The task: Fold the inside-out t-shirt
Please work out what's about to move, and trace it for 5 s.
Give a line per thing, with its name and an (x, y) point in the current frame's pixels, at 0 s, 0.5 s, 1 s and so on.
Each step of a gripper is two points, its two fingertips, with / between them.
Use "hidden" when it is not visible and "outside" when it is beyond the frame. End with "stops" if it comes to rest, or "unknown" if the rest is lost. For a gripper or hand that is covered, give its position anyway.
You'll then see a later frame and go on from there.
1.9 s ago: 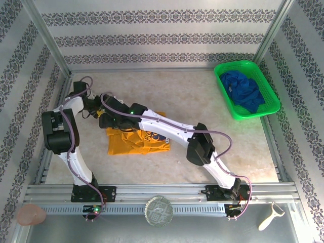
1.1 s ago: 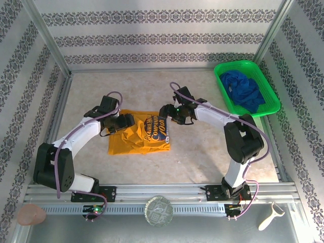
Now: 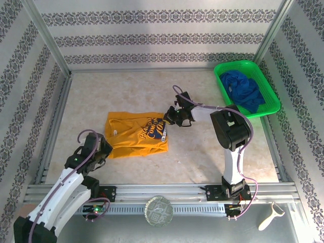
orange t-shirt: (136, 134) (140, 132) (158, 129) (165, 128) (166, 128) (166, 127) (167, 126) (168, 126) (168, 126) (169, 125) (169, 123)
robot's left gripper: (109, 147)/(109, 147) (108, 143)/(115, 135) (132, 135)/(140, 129) (147, 109)/(156, 105) (140, 96)/(151, 93) (149, 104)/(160, 104) (153, 105)/(153, 105) (139, 96)/(145, 95) (159, 99)/(169, 100) (158, 104)/(158, 104) (148, 94)/(148, 94)
robot's right gripper: (165, 120)/(165, 120) (168, 119)/(168, 120) (184, 130)/(184, 130) (175, 152)/(183, 157) (185, 106)/(195, 111) (174, 106)/(183, 108) (184, 107)/(184, 107) (186, 100)/(186, 100) (188, 105)/(188, 105) (189, 104)/(189, 104) (192, 102)/(192, 102)

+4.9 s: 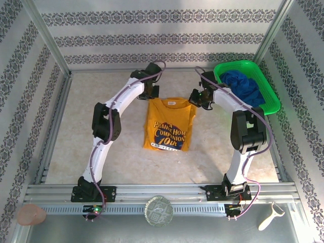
orange t-shirt: (169, 124) (167, 118) (171, 112) (171, 112) (171, 112) (159, 124) (156, 127) (156, 127) (155, 127) (159, 108) (158, 99)
robot's left gripper: (151, 97)/(151, 97) (144, 96)/(144, 96) (147, 90)/(151, 89) (139, 95)/(154, 90) (155, 118)/(168, 112) (141, 136)/(153, 128) (124, 114)/(139, 109) (130, 114)/(145, 112) (142, 115)/(144, 115) (144, 94)/(145, 94) (143, 96)/(143, 96)
robot's right gripper: (192, 103)/(192, 103) (190, 99)/(190, 100) (193, 92)/(195, 93) (188, 105)/(194, 108) (180, 126)/(181, 127) (184, 138)/(187, 140) (176, 106)/(190, 111) (167, 111)/(180, 114) (168, 113)/(168, 113) (170, 89)/(170, 89) (173, 98)/(173, 98)

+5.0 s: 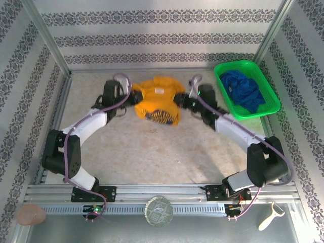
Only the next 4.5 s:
orange t-shirt: (158, 99) (154, 107) (149, 115) (147, 118) (146, 117) (145, 113) (134, 108) (122, 103) (111, 97) (111, 97)
robot's left gripper: (143, 95)/(143, 95) (143, 119)/(143, 119) (138, 118)/(142, 116) (124, 110)/(138, 106) (122, 122)/(137, 118) (131, 114)/(132, 114) (99, 99)/(101, 97) (70, 95)/(84, 86) (93, 119)/(110, 117) (99, 118)/(116, 119)
robot's right gripper: (173, 97)/(173, 97) (175, 126)/(175, 126) (168, 120)/(173, 123) (166, 112)/(170, 114) (160, 119)/(162, 120) (164, 113)/(169, 115) (192, 113)/(199, 118) (210, 112)/(225, 120) (219, 114)/(236, 120) (212, 114)/(229, 116)

